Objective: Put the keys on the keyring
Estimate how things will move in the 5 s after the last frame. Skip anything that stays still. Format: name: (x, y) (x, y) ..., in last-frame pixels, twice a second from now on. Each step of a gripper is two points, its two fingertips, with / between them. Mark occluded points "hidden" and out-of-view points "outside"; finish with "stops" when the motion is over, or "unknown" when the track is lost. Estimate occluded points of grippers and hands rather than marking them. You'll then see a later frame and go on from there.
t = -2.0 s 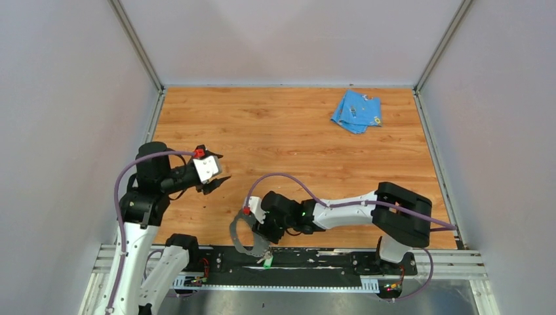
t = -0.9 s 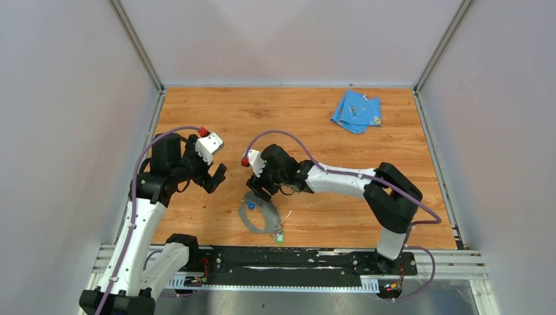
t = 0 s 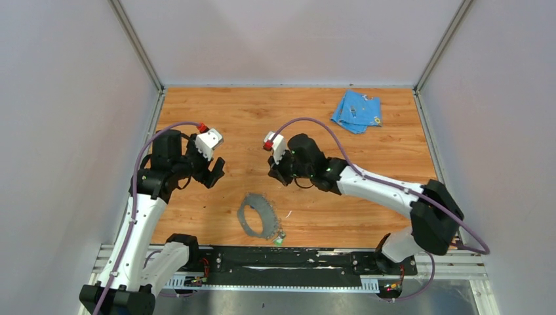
robot's right gripper: (269, 175)/(269, 174) (263, 218)/(275, 199) (267, 216)/(274, 204) (269, 206)/(269, 206) (266, 208)/(273, 197) (274, 234)/(279, 221) (278, 226)/(281, 220) (298, 220)/(306, 209) (272, 231)/(276, 216) (274, 231)/(277, 218) (275, 220)/(275, 220)

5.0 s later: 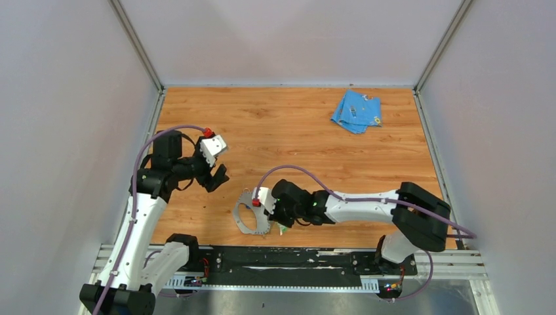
large grey metal keyring plate: (252, 213) (258, 218) (267, 214) (269, 217) (247, 244) (242, 236) (242, 236) (242, 236) (241, 231) (241, 228) (241, 227)
key with green tag: (283, 229) hidden hidden hidden (270, 204) hidden (318, 228) hidden hidden hidden hidden
key with blue tag: hidden hidden (257, 226) (281, 214) (266, 222) (237, 214) (235, 215) (235, 215) (231, 212) (227, 209) (226, 208)
robot's left gripper: (217, 160)/(229, 177) (236, 185)/(238, 205) (250, 194)/(250, 211) (261, 193)/(262, 205) (261, 198)/(261, 198) (250, 190)/(252, 198) (236, 170)/(243, 190) (214, 156)/(226, 174) (206, 155)/(219, 174) stops
robot's right gripper: (274, 219)/(274, 219) (269, 210)/(269, 210) (264, 198)/(264, 198) (266, 196)/(266, 196) (266, 196)/(266, 196) (293, 198)/(293, 198) (282, 229)/(287, 211) (251, 261)/(250, 243) (243, 268)/(245, 254) (247, 248)/(251, 237) (248, 235)/(253, 223)

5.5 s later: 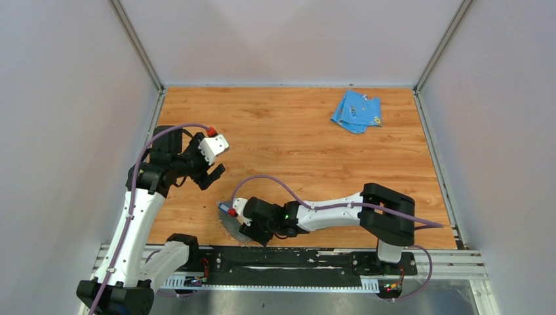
large grey metal keyring plate: (241, 225) (240, 223) (243, 221) (259, 225) (258, 224) (255, 222) (249, 218) (251, 216) (254, 211) (252, 203) (249, 200)
key with blue tag: (224, 207) (225, 210) (230, 215) (254, 237) (264, 236) (268, 235) (256, 233) (258, 231) (259, 232) (255, 230) (256, 225)
robot's left gripper: (207, 156)/(220, 176) (208, 156)/(220, 175) (218, 170)/(225, 193) (241, 198)/(239, 221) (248, 195)/(245, 209) (248, 202)/(247, 206) (248, 203)/(248, 206) (247, 201)/(247, 201) (249, 198)/(249, 198) (246, 194)/(246, 194) (244, 192)/(244, 192)
robot's right gripper: (254, 239)/(258, 228) (254, 238)/(254, 238) (255, 224)/(255, 224) (257, 212)/(257, 212) (247, 203)/(247, 203) (246, 204)/(246, 204) (245, 201)/(245, 201) (242, 198)/(242, 197) (242, 202)/(248, 182) (267, 196)/(270, 177) (255, 199)/(256, 184)

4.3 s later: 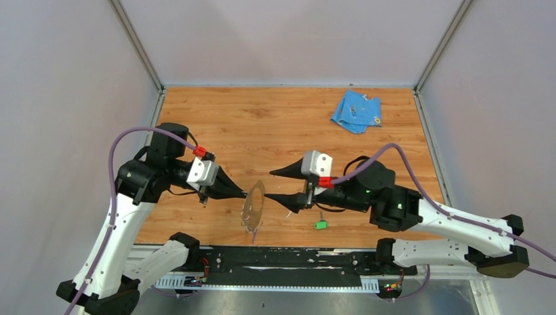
large grey metal keyring plate: (253, 206) (250, 197) (248, 208) (248, 209) (249, 210) (250, 206) (252, 181) (264, 205) (264, 240) (261, 237) (261, 237)
key with blue tag: (254, 236) (258, 219) (252, 236) (253, 232) (255, 229) (258, 219) (240, 171) (277, 236) (266, 268) (267, 262) (267, 261)
robot's left gripper: (248, 197)/(248, 197) (244, 191)/(244, 191) (244, 193)/(244, 193) (245, 193)/(245, 193) (245, 194)/(245, 194) (246, 191)/(246, 192) (245, 184)/(239, 213) (251, 178)/(246, 202) (246, 169)/(246, 171) (235, 152)/(238, 170) (243, 190)/(239, 205)
robot's right gripper: (264, 192)/(268, 173) (256, 204)/(257, 186) (253, 193)/(253, 180) (245, 198)/(244, 185) (241, 193)/(240, 188) (241, 188)/(241, 188) (254, 177)/(254, 177) (253, 175)/(253, 175) (259, 174)/(260, 171) (270, 223)/(278, 210) (274, 224)/(285, 212)

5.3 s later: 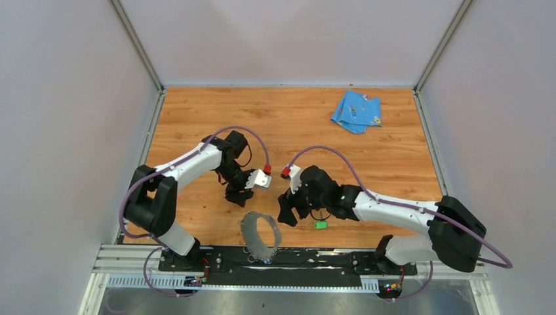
large grey metal keyring plate: (261, 237) (261, 237) (262, 235) (269, 226) (274, 219) (273, 220) (275, 217) (282, 210) (284, 204) (284, 198) (283, 191)
key with blue tag: (267, 261) (267, 261) (267, 261) (268, 254) (268, 246) (266, 246) (268, 242) (284, 234) (291, 230) hidden hidden
robot's left gripper: (249, 195)/(244, 207) (250, 206)/(245, 213) (250, 211)/(249, 212) (258, 199)/(258, 199) (264, 194)/(264, 194) (265, 194)/(265, 194) (266, 191)/(265, 195) (266, 182)/(261, 203) (275, 194)/(275, 195) (272, 184)/(272, 184) (265, 193)/(265, 193)
robot's right gripper: (279, 219)/(290, 205) (288, 218)/(300, 207) (291, 213)/(303, 204) (288, 212)/(298, 202) (278, 207)/(284, 197) (268, 198)/(269, 194) (268, 195)/(268, 195) (274, 188)/(274, 188) (277, 184)/(277, 184) (281, 185)/(281, 177) (294, 186)/(291, 166)

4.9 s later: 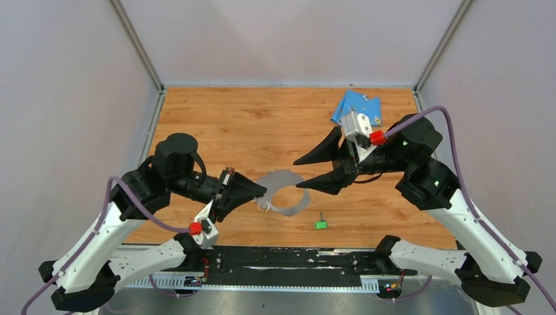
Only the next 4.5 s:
large grey metal keyring plate: (283, 192) (280, 182) (280, 168) (275, 147) (277, 143) (275, 143) (273, 144) (273, 148) (274, 152) (273, 157)
key with blue tag: hidden hidden (284, 171) (282, 157) hidden (277, 160) hidden hidden (272, 163) (268, 176)
robot's left gripper: (266, 193)/(266, 193) (265, 187)/(265, 187) (266, 165)/(266, 165) (261, 146)/(261, 146) (264, 143)/(264, 143) (260, 142)/(260, 142) (258, 141)/(258, 141) (259, 147)/(259, 147) (258, 148)/(259, 151) (258, 148)/(261, 155)
robot's right gripper: (295, 183)/(293, 163) (279, 194)/(276, 177) (292, 184)/(293, 163) (279, 174)/(282, 161) (263, 150)/(268, 141) (264, 144)/(267, 139) (260, 141)/(261, 139) (259, 140)/(259, 140) (259, 144)/(259, 144) (259, 148)/(259, 148)

